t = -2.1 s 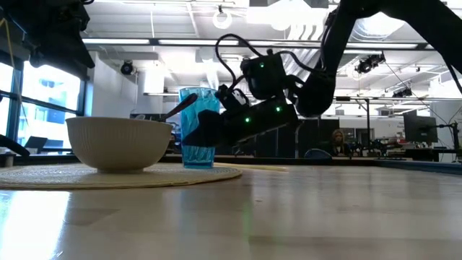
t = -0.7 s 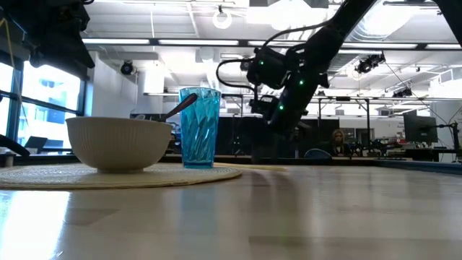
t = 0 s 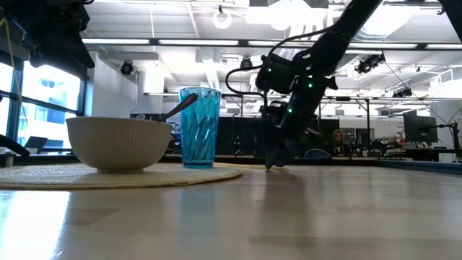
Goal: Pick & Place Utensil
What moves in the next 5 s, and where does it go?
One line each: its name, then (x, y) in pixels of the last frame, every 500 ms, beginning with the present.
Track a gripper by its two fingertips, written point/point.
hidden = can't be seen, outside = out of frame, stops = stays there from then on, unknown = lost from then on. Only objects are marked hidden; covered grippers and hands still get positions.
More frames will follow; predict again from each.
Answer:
yellow drinking straw: (248, 167) (248, 166) (267, 141) (258, 91) (248, 71) (234, 69) (224, 68) (221, 67) (218, 76) (213, 91) (209, 106)
robot's right gripper: (272, 177)/(281, 176) (281, 182)/(283, 182) (299, 152)/(299, 152) (308, 91)/(308, 91) (293, 53)/(292, 53) (278, 48)/(278, 48) (262, 35)/(261, 35) (257, 38)/(256, 37) (255, 38)/(254, 35) (256, 42)/(252, 29) (258, 37)/(260, 31)

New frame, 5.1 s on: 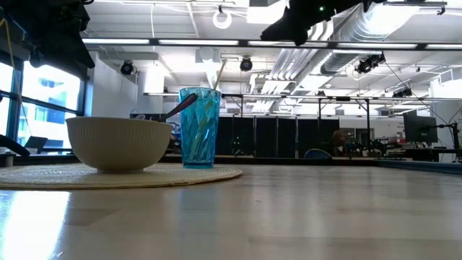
robot's left gripper: (87, 77)/(94, 66) (87, 77)/(94, 66) (87, 77)/(94, 66) (87, 77)/(94, 66) (87, 77)/(94, 66) (87, 77)/(94, 66) (87, 77)/(94, 66) (87, 77)/(94, 66) (96, 70)/(104, 57) (99, 67)/(108, 52) (111, 46)/(89, 23)
robot's right gripper: (259, 36)/(261, 33) (289, 5)/(289, 5) outside outside (365, 18)/(365, 19) (352, 54)/(352, 55) (356, 69)/(356, 69) stops

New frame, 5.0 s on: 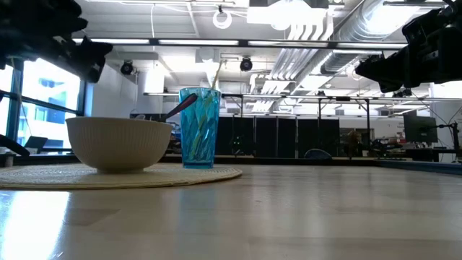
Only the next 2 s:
robot's left gripper: (111, 46)/(89, 23) (116, 64)/(103, 47) (120, 70)/(112, 56) stops

